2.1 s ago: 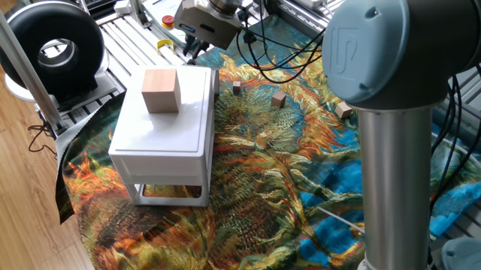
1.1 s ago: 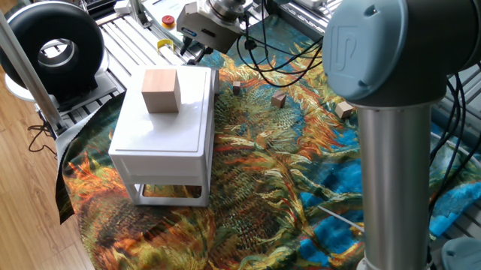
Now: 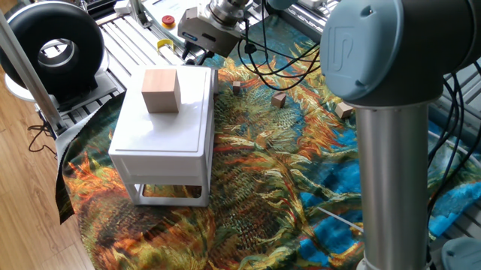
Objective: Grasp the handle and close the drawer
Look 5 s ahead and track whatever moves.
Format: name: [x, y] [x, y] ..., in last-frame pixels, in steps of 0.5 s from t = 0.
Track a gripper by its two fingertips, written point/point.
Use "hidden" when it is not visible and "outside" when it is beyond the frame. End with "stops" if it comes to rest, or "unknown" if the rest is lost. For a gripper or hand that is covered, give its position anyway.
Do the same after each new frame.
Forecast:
gripper: [184, 59]/[198, 65] [183, 60]/[197, 67] [185, 62]/[192, 65] [184, 62]/[191, 66] [186, 64]/[189, 65] [186, 65]/[188, 66] [185, 65]/[187, 66] [184, 64]/[186, 65] [183, 63]/[186, 65] [182, 67]/[184, 68] [180, 66]/[182, 67]

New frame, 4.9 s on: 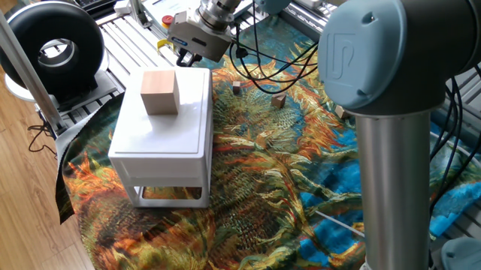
gripper: [181, 67]/[183, 68] [179, 66]/[182, 67] [180, 67]/[182, 68] [180, 67]/[182, 68] [180, 67]/[182, 68] [181, 70]/[183, 71] [183, 72]/[185, 73] [186, 74]/[188, 74] stops

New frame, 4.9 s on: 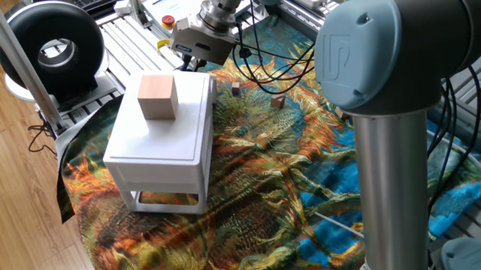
white plastic drawer: [178, 119] [179, 120] [182, 123] [182, 129] [181, 133] [178, 140] [177, 146] [177, 148] [176, 152] [174, 157] [173, 161]
white plastic drawer cabinet: [162, 140] [161, 142] [162, 144] [163, 150] [163, 152] stops
large wooden cube: [158, 97] [157, 98] [159, 100] [161, 105] [160, 108] [158, 111] stops
gripper: [186, 75]/[189, 76] [190, 75]/[192, 76] [198, 77]/[200, 78] [195, 82]/[198, 83] [191, 85]/[194, 86] [185, 92]/[188, 93] [185, 96]/[188, 97] [185, 97]/[188, 98] [182, 101]/[185, 102] [180, 104]/[183, 105] [180, 106]/[182, 107]

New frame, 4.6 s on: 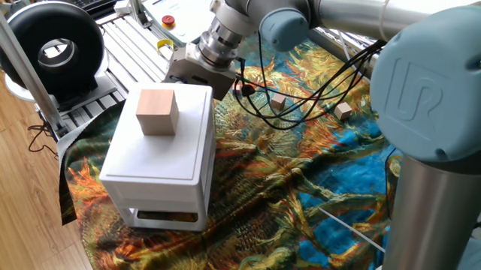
white plastic drawer: [174, 158] [173, 162] [171, 166] [170, 170] [170, 173] stops
gripper: [180, 104]/[183, 105] [180, 106]/[182, 107] [180, 108]/[182, 109] [181, 111]/[183, 112] [181, 113]/[184, 114] [181, 114]/[184, 115] [182, 115]/[185, 116] [180, 115]/[183, 116] [178, 113]/[186, 116] [176, 111]/[192, 116] [179, 105]/[195, 109]

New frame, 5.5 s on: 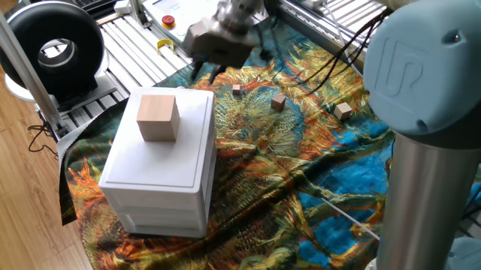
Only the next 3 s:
gripper: [195, 80]/[206, 83] [228, 60]/[235, 59] [240, 49]/[243, 48] [238, 46]/[240, 45] [234, 46]/[237, 45] stops

